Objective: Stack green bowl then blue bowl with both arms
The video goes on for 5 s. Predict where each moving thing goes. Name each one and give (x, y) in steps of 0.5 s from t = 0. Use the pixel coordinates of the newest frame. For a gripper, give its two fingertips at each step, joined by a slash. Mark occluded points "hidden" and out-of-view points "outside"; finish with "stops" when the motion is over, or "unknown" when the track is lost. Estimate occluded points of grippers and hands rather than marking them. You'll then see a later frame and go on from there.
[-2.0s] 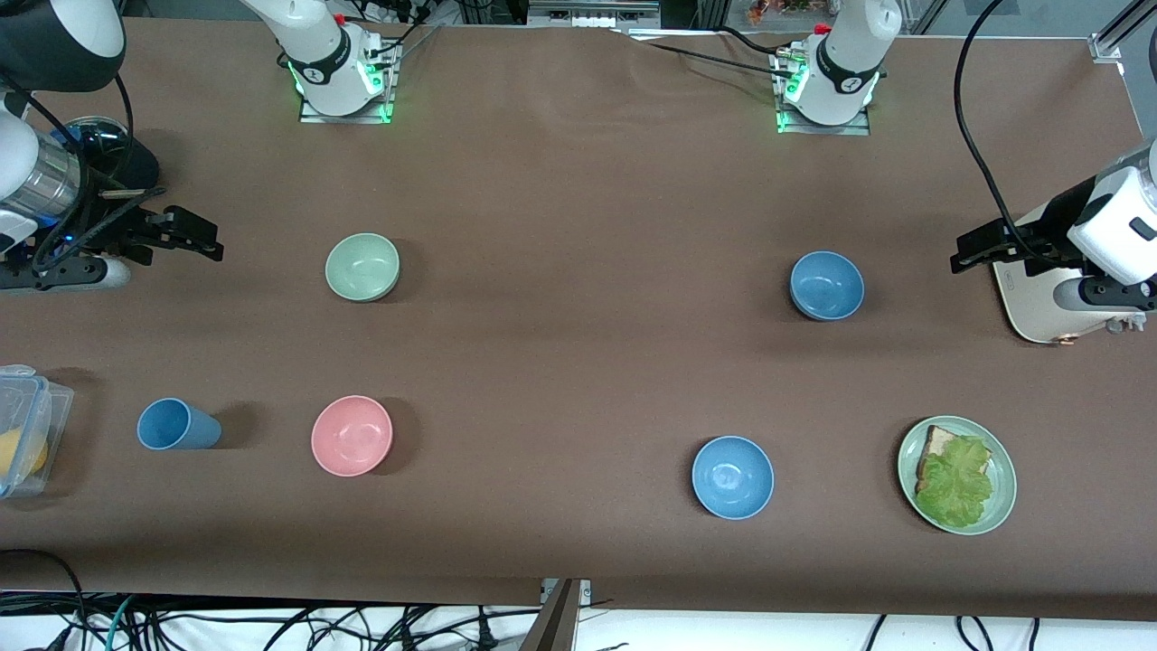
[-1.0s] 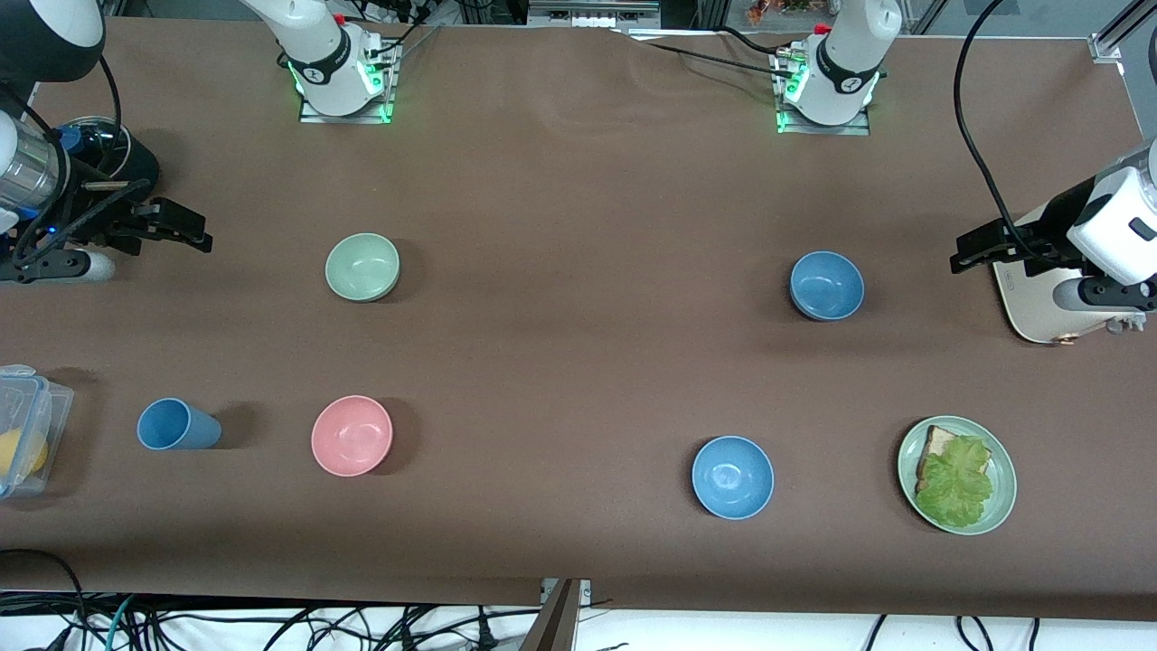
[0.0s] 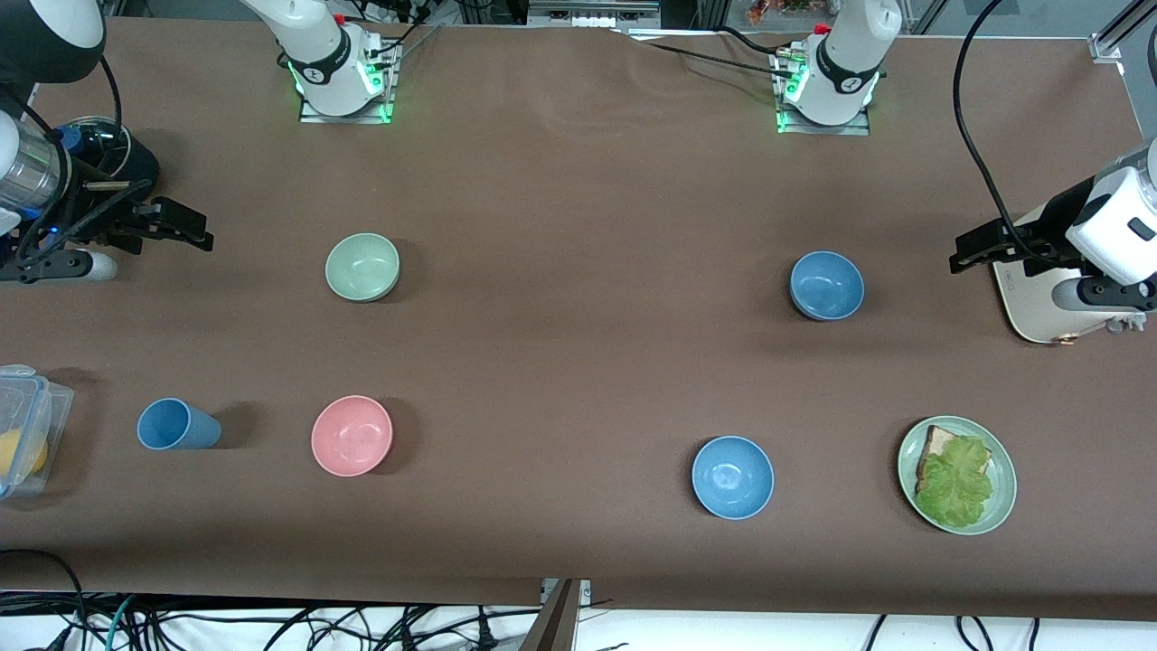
green bowl: (362, 268) (362, 268) (362, 268) (362, 268) (362, 268) (362, 268) (362, 268) (362, 268) (364, 274) (383, 281) (477, 303)
robot's right gripper: (144, 247)/(208, 244) (145, 247)/(209, 244) (145, 247)/(209, 244) (149, 247)/(212, 243) (176, 255)/(236, 252) (234, 271)/(285, 270) (286, 273)/(333, 271) (310, 279)/(352, 278) (331, 283)/(343, 283) (348, 287)/(350, 287) (441, 306)/(443, 306)

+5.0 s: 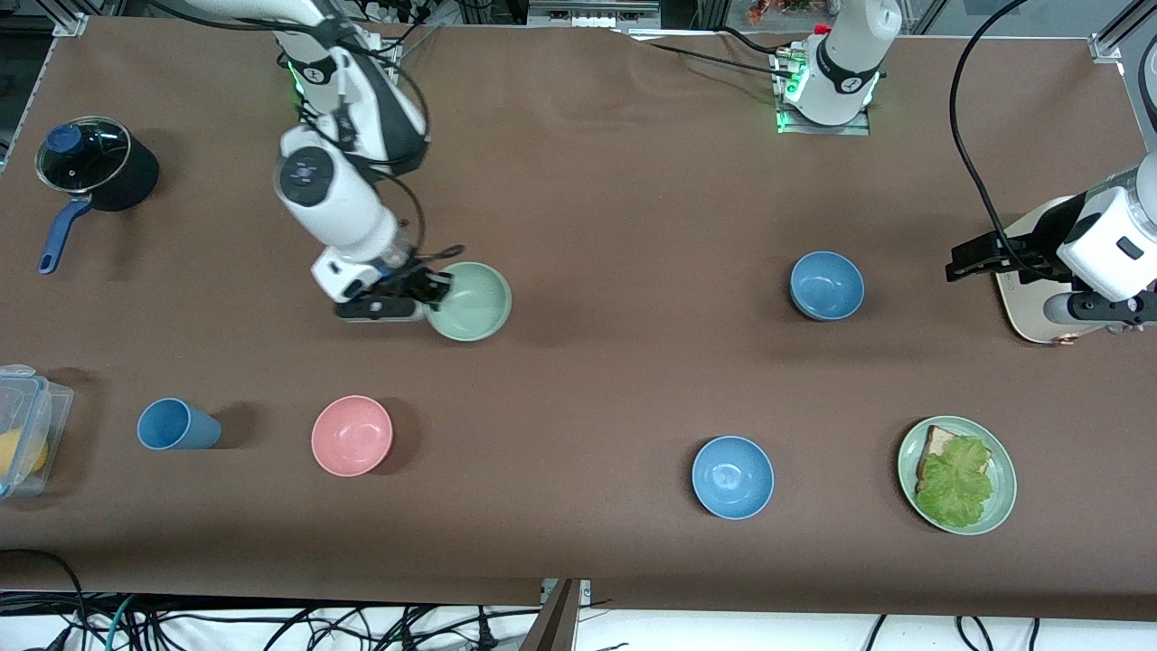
green bowl: (468, 302) (580, 309) (586, 309) stops
blue bowl: (826, 286) (826, 286) (826, 286) (826, 286) (826, 286) (826, 286) (826, 286) (826, 286) (824, 281) (813, 280) (724, 283)
robot's left gripper: (950, 276)/(1017, 278) (948, 277)/(1014, 278) (918, 271)/(978, 272) (899, 271)/(954, 275) (884, 272)/(932, 276) (864, 277)/(905, 281) (852, 277)/(891, 281) (845, 280)/(879, 283) (851, 282)/(853, 282) (846, 281)/(848, 281) (765, 293)/(767, 294)
robot's right gripper: (430, 305)/(433, 305) (546, 310)/(548, 310) (564, 311)/(566, 311) (546, 318)/(576, 321) (439, 322)/(491, 336) (321, 323)/(380, 332) (215, 263)/(280, 268) (166, 251)/(232, 253) (167, 249)/(232, 251) (156, 248)/(224, 248) (130, 246)/(200, 246)

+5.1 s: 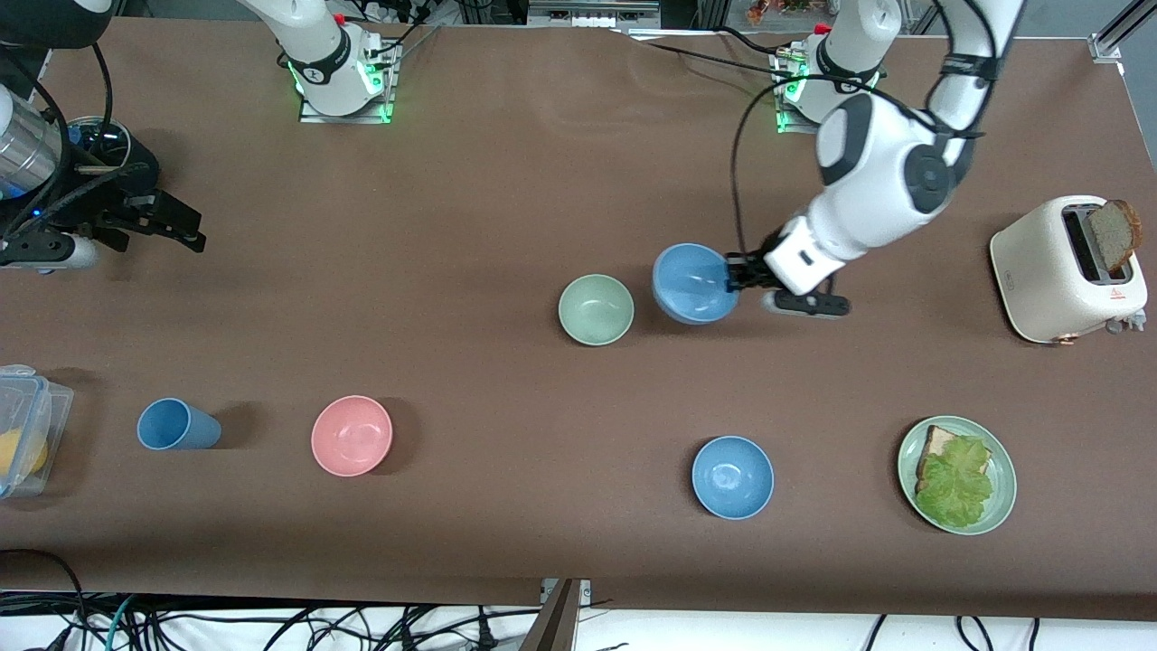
blue bowl: (694, 284) (651, 290) (608, 297) (595, 300) stops
robot's left gripper: (729, 289)/(731, 289) (655, 294)/(657, 294) (637, 295)/(639, 295) (627, 295)/(629, 295) (630, 300)/(632, 299) (622, 305)/(641, 304) (628, 315)/(679, 311) (815, 309)/(874, 300) (954, 292)/(1017, 287) (962, 283)/(1027, 283) (966, 285)/(1033, 285)
robot's right gripper: (130, 245)/(199, 245) (119, 244)/(190, 245) (112, 243)/(184, 244) (104, 243)/(176, 245) (104, 243)/(176, 245) (105, 243)/(177, 245) (120, 253)/(190, 255) stops

